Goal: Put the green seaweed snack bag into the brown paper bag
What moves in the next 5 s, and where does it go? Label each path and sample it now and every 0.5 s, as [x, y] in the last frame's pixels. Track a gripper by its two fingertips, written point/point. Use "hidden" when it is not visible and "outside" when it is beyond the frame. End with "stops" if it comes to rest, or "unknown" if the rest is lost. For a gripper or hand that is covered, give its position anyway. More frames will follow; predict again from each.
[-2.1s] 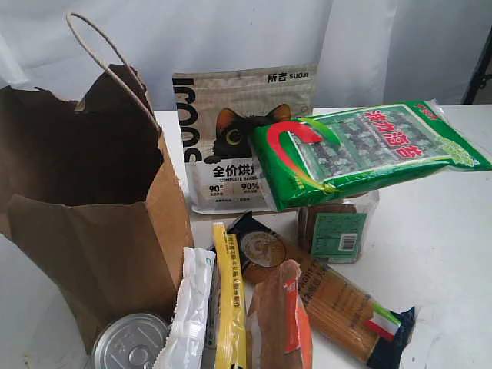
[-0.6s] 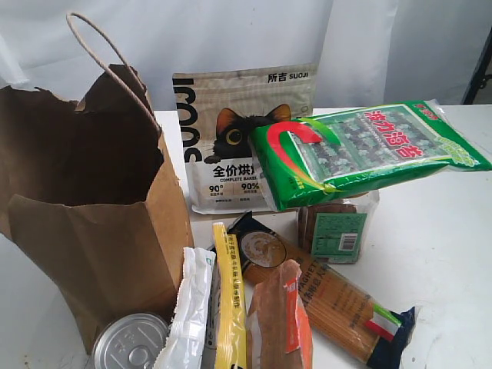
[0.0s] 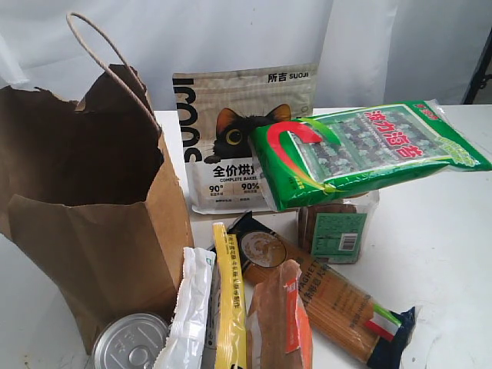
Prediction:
green seaweed snack bag: [364, 152] [364, 152] [364, 152] [364, 152] [364, 152] [364, 152] [364, 152] [362, 152] [365, 128] [377, 75] [364, 32]
black robot gripper: outside outside outside outside outside outside outside [413, 115]/[430, 147] [427, 89]/[429, 95] [442, 33]/[444, 39] outside

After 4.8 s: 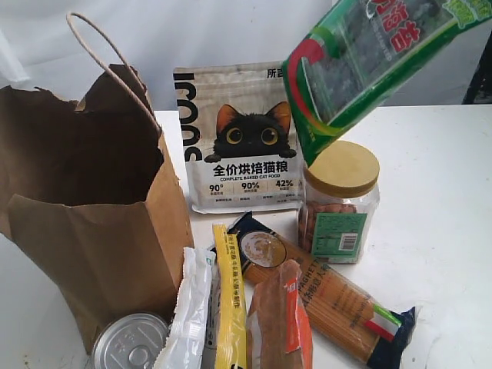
green seaweed snack bag: [381, 50] [338, 4] [254, 4] [214, 4] [175, 11] [136, 29] [96, 47] [93, 80] [114, 124] [117, 174] [93, 234]
black robot gripper: outside outside outside outside outside outside outside outside outside [105, 79]/[112, 83] [100, 68]/[112, 78]

